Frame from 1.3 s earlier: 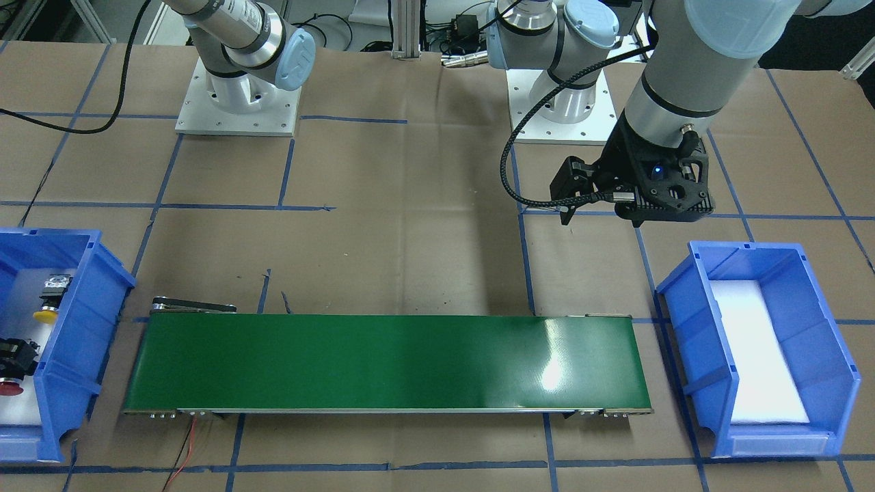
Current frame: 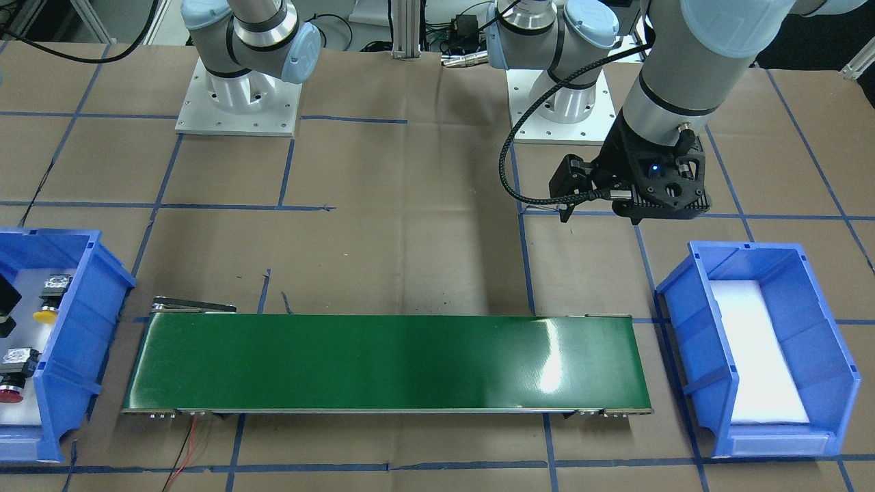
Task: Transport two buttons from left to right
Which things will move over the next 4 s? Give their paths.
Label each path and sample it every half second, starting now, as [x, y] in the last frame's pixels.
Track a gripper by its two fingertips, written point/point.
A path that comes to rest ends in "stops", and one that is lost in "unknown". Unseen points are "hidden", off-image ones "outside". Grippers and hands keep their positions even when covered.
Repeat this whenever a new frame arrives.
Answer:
robot's right gripper: [8, 332]/outside [146, 262]/[76, 254] [232, 193]/[161, 185] [245, 174]/[175, 168] stops

